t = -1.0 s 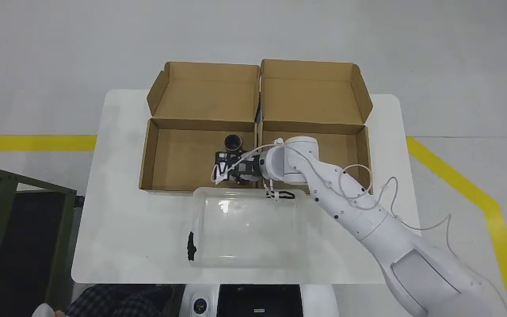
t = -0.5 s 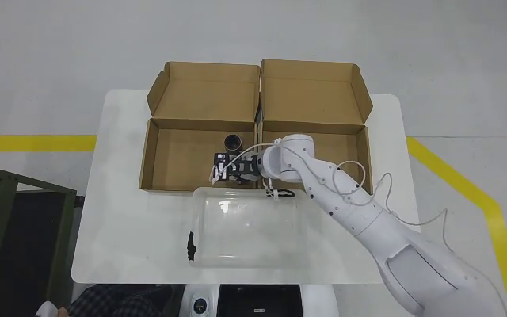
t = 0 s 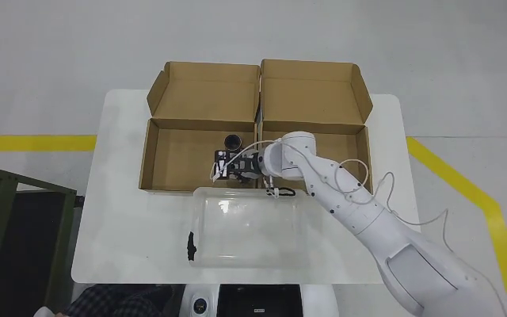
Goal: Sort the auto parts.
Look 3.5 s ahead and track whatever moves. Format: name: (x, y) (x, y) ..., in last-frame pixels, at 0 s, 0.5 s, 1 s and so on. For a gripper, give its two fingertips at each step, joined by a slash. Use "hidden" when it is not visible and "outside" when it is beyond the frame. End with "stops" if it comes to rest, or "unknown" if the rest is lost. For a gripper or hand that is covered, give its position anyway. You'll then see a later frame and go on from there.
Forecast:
robot gripper: (232, 158)/(231, 176) (231, 151)/(228, 171) (235, 142)/(227, 170) (317, 136)/(280, 185) (385, 144)/(332, 184) (391, 151)/(339, 190) stops

